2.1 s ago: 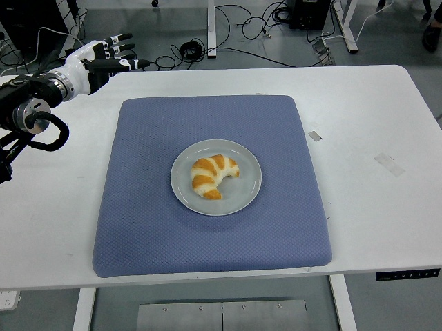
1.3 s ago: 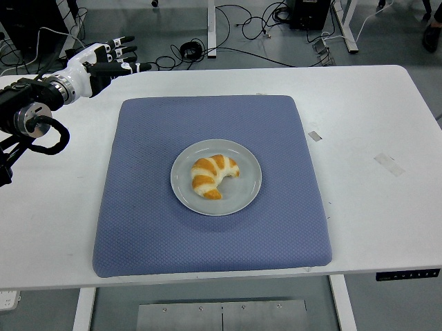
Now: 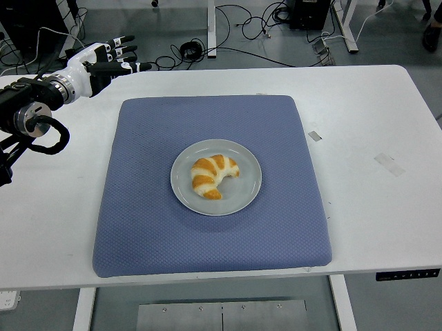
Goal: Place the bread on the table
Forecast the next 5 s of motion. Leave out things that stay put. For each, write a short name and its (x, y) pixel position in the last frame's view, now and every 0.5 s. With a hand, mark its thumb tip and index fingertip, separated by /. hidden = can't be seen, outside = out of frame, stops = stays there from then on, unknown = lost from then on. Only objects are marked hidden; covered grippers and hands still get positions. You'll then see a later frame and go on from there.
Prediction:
striped croissant bread: (214, 176) (214, 176) (214, 176) (214, 176) (214, 176) (214, 176) (214, 176) (214, 176) (213, 175) (209, 178) (202, 177)
black and white robot hand: (151, 66)/(134, 38) (154, 66)/(137, 35) (177, 71)/(169, 32) (199, 95)/(203, 46) (205, 137)/(220, 86) (207, 171)/(227, 122) (213, 184)/(233, 137) (217, 189)/(236, 142) (217, 193)/(236, 147) (214, 188)/(230, 155) (213, 176)/(225, 158)

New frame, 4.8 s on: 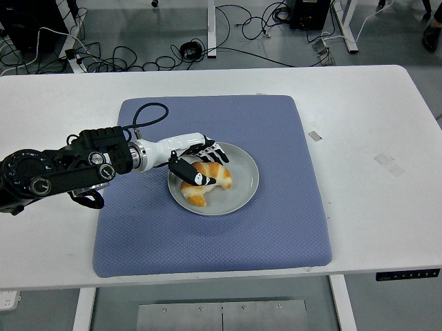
striped croissant bread: (204, 182) (200, 172) (200, 157) (168, 128) (151, 133) (139, 134) (137, 143) (141, 145) stops
black and white robot hand: (215, 181)/(228, 161) (210, 170)/(222, 155) (211, 153)/(222, 137) (177, 123)/(186, 107) (159, 129)/(166, 113) (148, 130)/(154, 114) (146, 139)/(153, 120) (147, 137)/(151, 106) (147, 124)/(146, 84) (149, 90)/(141, 47) (125, 26)/(113, 0)

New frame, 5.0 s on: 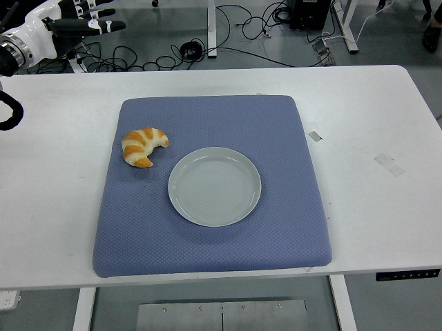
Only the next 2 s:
black and white robot hand: (125, 26)/(113, 0) (70, 8)/(52, 0) (74, 8)/(46, 0) (80, 3)/(52, 0) (91, 2)/(64, 0)

